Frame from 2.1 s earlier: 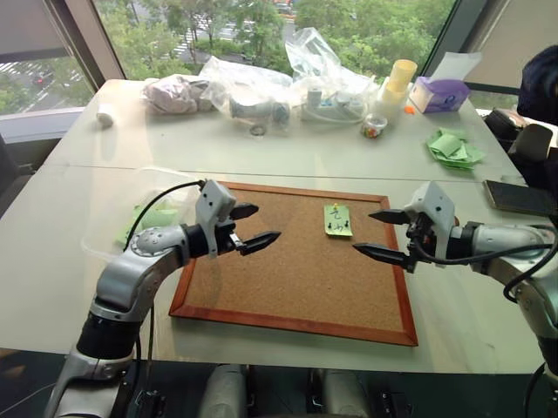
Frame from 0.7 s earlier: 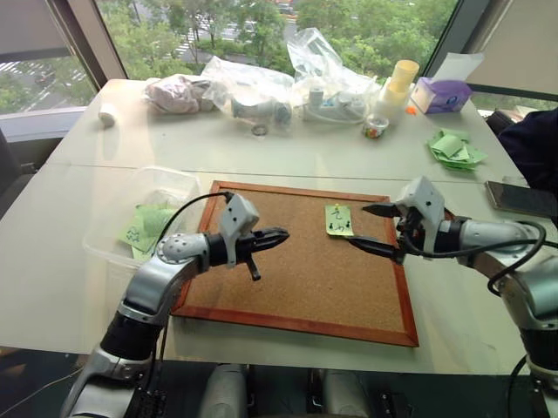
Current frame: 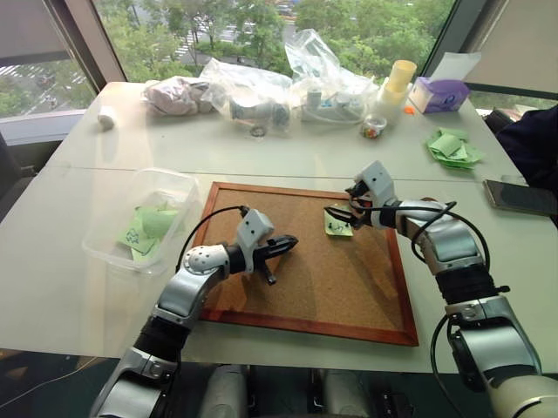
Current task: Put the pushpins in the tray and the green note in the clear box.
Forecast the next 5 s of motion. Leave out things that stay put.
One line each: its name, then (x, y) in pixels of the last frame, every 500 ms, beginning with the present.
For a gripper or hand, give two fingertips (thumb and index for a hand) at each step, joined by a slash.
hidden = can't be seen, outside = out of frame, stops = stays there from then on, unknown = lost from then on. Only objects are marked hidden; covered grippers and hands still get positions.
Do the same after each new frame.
yellow pushpin: (336, 207) (336, 206) (352, 197) (412, 186) (426, 207) (425, 206) hidden (425, 206) stops
dark blue pushpin: (347, 225) (344, 226) (344, 226) (344, 226) (344, 226) (344, 226) (344, 226) (350, 224) (378, 214) (407, 203) (424, 204)
right gripper: (345, 191)/(324, 208) (337, 200)/(329, 207) (352, 194)/(349, 197) (412, 183)/(409, 186) (428, 202)/(418, 206) (416, 196)/(389, 209) (362, 202)/(341, 220) (353, 213)/(342, 222) (380, 205)/(372, 212) (408, 198)/(403, 202) (419, 200)/(414, 203)
human hand: outside outside outside outside outside (540, 182)/(551, 200) (516, 164)/(530, 187) (518, 163)/(537, 177) (516, 163)/(531, 178) (515, 164)/(526, 178) (513, 164)/(520, 179)

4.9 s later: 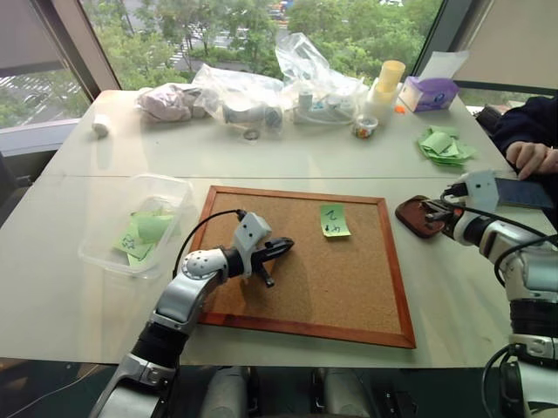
dark blue pushpin: (424, 204) hidden hidden (417, 220) (417, 220) hidden hidden hidden hidden hidden (424, 223)
black pushpin: (328, 228) (328, 228) (328, 228) (328, 228) (327, 228) (326, 216) (323, 216) (319, 217) (319, 222) (383, 186) (428, 207)
green paper note: (334, 220) (334, 220) (334, 220) (334, 220) (333, 218) (332, 203) (327, 203) (323, 204) (325, 210) (319, 214) (313, 208)
left gripper: (291, 239)/(294, 243) (292, 239)/(294, 243) (292, 239)/(295, 243) (292, 239)/(295, 243) (291, 239)/(294, 243) (279, 244)/(283, 247) (274, 204)/(285, 215) (308, 193)/(327, 202) (323, 199)/(325, 202) (315, 203)/(317, 205) (309, 196)/(312, 199)
right gripper: (425, 200)/(421, 202) (399, 199)/(387, 209) (374, 198)/(352, 216) (345, 211)/(321, 231) (328, 223)/(321, 230) (325, 212)/(322, 216) (322, 213)/(319, 217) (318, 213)/(316, 217) (318, 219)/(316, 222) (381, 183)/(378, 185) (428, 204)/(425, 207)
human hand: (513, 164)/(520, 179) (512, 166)/(519, 182) (512, 168)/(519, 186) (516, 167)/(530, 187) (516, 169)/(529, 193) (508, 160)/(516, 176) (522, 167)/(531, 185) (523, 169)/(531, 192) (522, 171)/(527, 192) stops

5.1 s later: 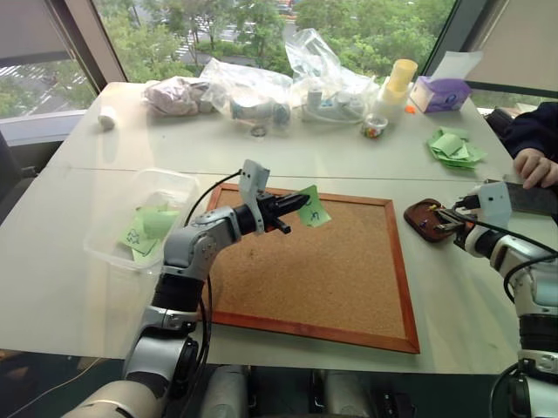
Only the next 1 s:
green paper note: (312, 206) (306, 204) (287, 189)
left gripper: (308, 195)/(310, 198) (302, 192)/(304, 194) (283, 178)/(286, 179)
right gripper: (438, 208)/(434, 211) (442, 204)/(417, 215) (413, 183)/(385, 200)

